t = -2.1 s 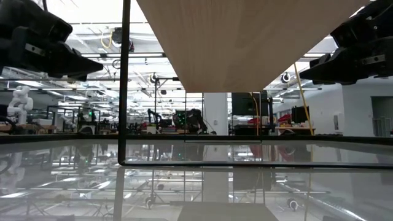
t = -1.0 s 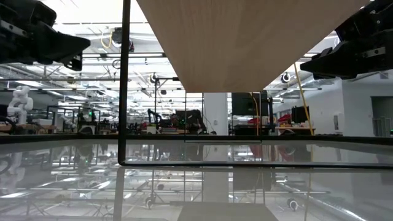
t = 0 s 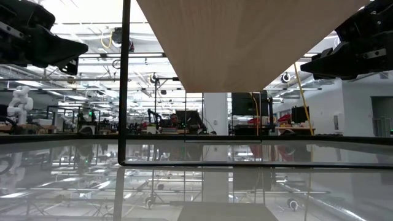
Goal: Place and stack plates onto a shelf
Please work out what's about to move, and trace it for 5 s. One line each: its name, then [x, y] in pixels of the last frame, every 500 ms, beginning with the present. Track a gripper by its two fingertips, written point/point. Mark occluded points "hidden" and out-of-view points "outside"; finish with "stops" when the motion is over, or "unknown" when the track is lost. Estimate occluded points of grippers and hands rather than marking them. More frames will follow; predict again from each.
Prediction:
robot's left gripper: [87, 48]/[86, 48] [88, 55]/[88, 55] [91, 57]/[91, 57] [86, 38]/[86, 38] [86, 39]/[86, 39] [86, 40]/[86, 39] [86, 47]/[86, 47] stops
robot's right gripper: [297, 72]/[297, 72] [298, 69]/[298, 69] [299, 70]/[299, 70] [301, 65]/[301, 65] [303, 65]/[303, 65] [301, 68]/[301, 68] [302, 66]/[302, 66] stops

